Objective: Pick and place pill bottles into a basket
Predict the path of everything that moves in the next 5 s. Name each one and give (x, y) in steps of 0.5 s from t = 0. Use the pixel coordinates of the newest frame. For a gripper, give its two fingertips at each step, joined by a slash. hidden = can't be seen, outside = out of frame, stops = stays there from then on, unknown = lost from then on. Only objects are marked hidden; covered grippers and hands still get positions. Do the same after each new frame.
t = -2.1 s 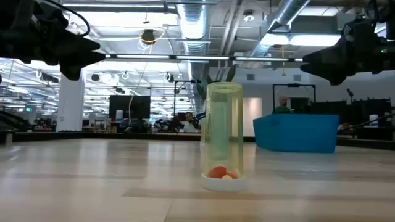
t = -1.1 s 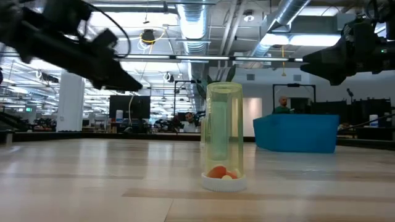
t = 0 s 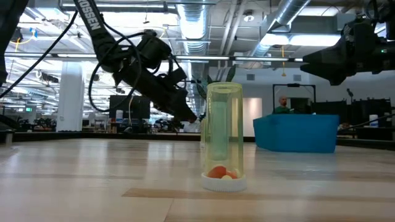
robot's left gripper: (193, 117)/(197, 118) (196, 115)/(200, 117) (197, 115)/(201, 116) (200, 112)/(204, 112) (199, 112)/(204, 112) (203, 121)/(207, 121) (204, 119)/(208, 120) (204, 119)/(210, 119) (206, 123)/(213, 125) (207, 123)/(211, 124) (210, 123)/(213, 123)

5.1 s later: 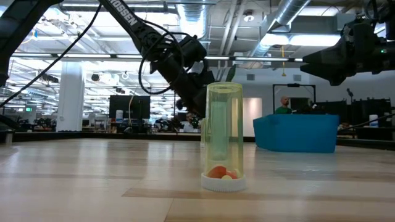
orange pill bottle: hidden hidden (258, 93) (270, 112) hidden hidden hidden hidden hidden hidden hidden
robot's left gripper: (213, 120)/(216, 120) (241, 86)/(243, 85) (258, 79)/(260, 78) (271, 103)/(274, 103) (264, 115)/(267, 115) (263, 117)/(267, 118) (255, 90)/(257, 90) (218, 86)/(220, 85) (199, 108)/(201, 108) (195, 117)/(196, 117) (178, 126)/(180, 126)

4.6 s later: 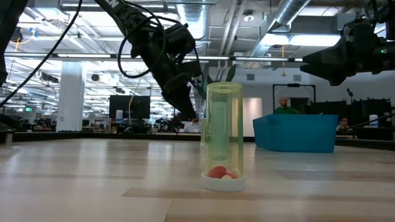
pale yellow pill bottle: (206, 132) (206, 132) (206, 132) (206, 132) (206, 132) (206, 132) hidden hidden hidden (270, 110) hidden
robot's left gripper: (193, 118)/(194, 118) (179, 125)/(181, 125) (194, 118)/(195, 117) (200, 115)/(201, 114) (203, 123)/(206, 123) (207, 124)/(209, 123) (210, 124)/(211, 123) (235, 90)/(236, 89) (258, 73)/(260, 71) (274, 100)/(276, 100) (274, 116)/(276, 115)

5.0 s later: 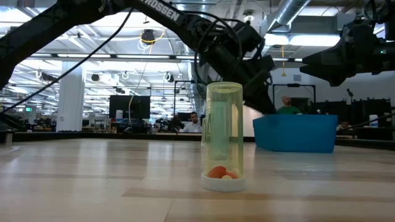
pale yellow pill bottle: (208, 133) (208, 133) (208, 133) (208, 133) (208, 133) (208, 133) (208, 133) (208, 133) (208, 133) (225, 110) (260, 77)
robot's left gripper: (274, 116)/(276, 115) (273, 121)/(275, 122) (272, 120)/(276, 121) (255, 91)/(257, 88) (215, 86)/(217, 84) (203, 101)/(204, 99) (206, 121)/(206, 119) (208, 119)/(209, 117) (212, 123)/(213, 122) (222, 110)/(223, 109) (260, 48)/(261, 46)

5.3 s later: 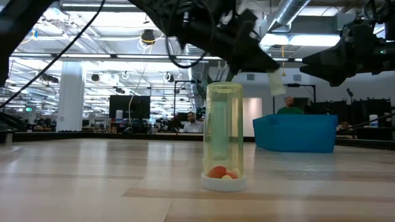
robot's left gripper: (277, 69)/(279, 67) (281, 102)/(284, 101) (280, 119)/(283, 118) (279, 119)/(284, 118) (278, 73)/(282, 68) (240, 81)/(242, 77) (198, 96)/(198, 92) (195, 113)/(195, 111) (201, 117)/(201, 115) (202, 115)/(202, 114) (204, 112)/(206, 111)

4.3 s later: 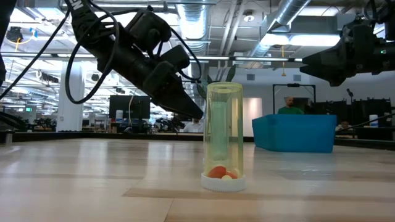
pink pill bottle: hidden hidden hidden hidden hidden hidden hidden (246, 93) (277, 91) (285, 104) hidden
robot's left gripper: (201, 117)/(202, 115) (204, 113)/(204, 112) (202, 115)/(204, 114) (203, 115)/(204, 113) (204, 113)/(205, 111) (213, 124)/(215, 124) (220, 129)/(221, 129) (243, 101)/(245, 100) (284, 77)/(286, 76) (290, 101)/(292, 100) (286, 109)/(289, 108)

